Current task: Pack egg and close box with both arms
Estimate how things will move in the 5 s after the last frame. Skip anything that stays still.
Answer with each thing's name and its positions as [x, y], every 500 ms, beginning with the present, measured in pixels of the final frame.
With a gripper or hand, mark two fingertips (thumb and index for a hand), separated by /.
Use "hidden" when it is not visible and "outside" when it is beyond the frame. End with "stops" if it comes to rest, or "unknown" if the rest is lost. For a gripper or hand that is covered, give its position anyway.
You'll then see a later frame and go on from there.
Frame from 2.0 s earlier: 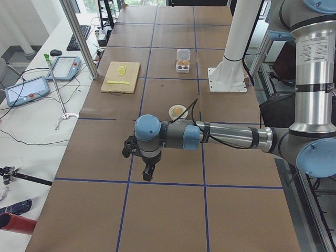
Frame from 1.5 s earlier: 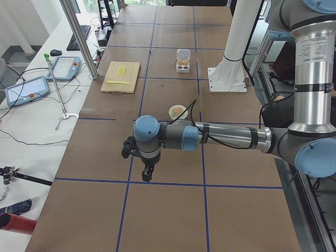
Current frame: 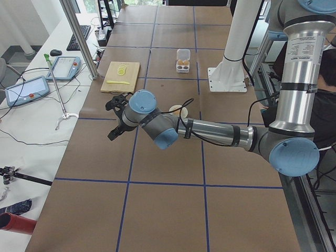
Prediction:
brown egg: [177, 111] [177, 111] [177, 111] [177, 111] [177, 111] [177, 111] [177, 111] [177, 111] [177, 110] [168, 101] [162, 85]
robot's left gripper: [114, 137]/[129, 126] [135, 114]/[146, 104] [152, 111]/[157, 99] [165, 113]/[165, 103] [175, 115]/[174, 107] [177, 116]/[176, 108] [176, 116]/[176, 108] [177, 118]/[177, 110] [177, 116]/[177, 110] [170, 108]/[172, 103] [158, 87]/[162, 83]

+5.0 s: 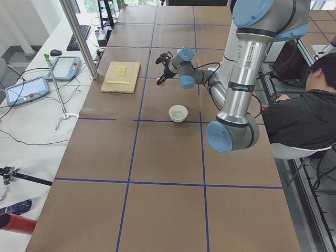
brown egg: [162, 83] hidden hidden hidden hidden hidden hidden hidden [186, 67] stops
robot's left gripper: [158, 84]/[162, 81] [160, 70]/[165, 67] [173, 62]/[179, 61] [180, 60]/[185, 60] [181, 60]/[187, 60] [179, 60]/[190, 60] [172, 61]/[183, 60] [159, 66]/[171, 63] [136, 81]/[147, 77] [123, 124]/[132, 114] [128, 171]/[133, 155]

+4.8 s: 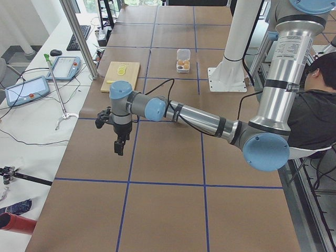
human hand on the right: outside outside [283, 97]/[280, 97] [283, 97]/[280, 96] [283, 97]/[279, 96] [281, 99]/[277, 99] [279, 100]/[275, 101] [278, 102]/[274, 104] [278, 104]/[274, 106] [278, 102]/[273, 104] [281, 100]/[277, 101]
robot's left gripper: [121, 153]/[128, 139] [136, 180]/[142, 162] [137, 180]/[143, 162] [135, 177]/[141, 159] [134, 176]/[141, 158] [134, 176]/[141, 158] [134, 176]/[141, 158] [134, 177]/[141, 158] [135, 178]/[142, 160] [142, 184]/[147, 165] [144, 184]/[149, 165]
robot's right gripper: [163, 11]/[162, 6] [163, 11]/[162, 8] [165, 23]/[165, 21] [170, 38]/[170, 38] [175, 54]/[175, 54] [178, 60]/[178, 60] [175, 55]/[175, 55] [169, 44]/[169, 41] [165, 28]/[165, 23] [167, 13]/[166, 8] [174, 10]/[174, 6]

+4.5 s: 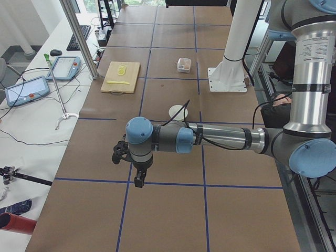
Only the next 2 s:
human hand on the right: [278, 102]/[273, 104] [281, 100]/[277, 101] [284, 98]/[281, 98] stops
robot's right gripper: [167, 13]/[166, 8] [174, 10]/[174, 6] stops

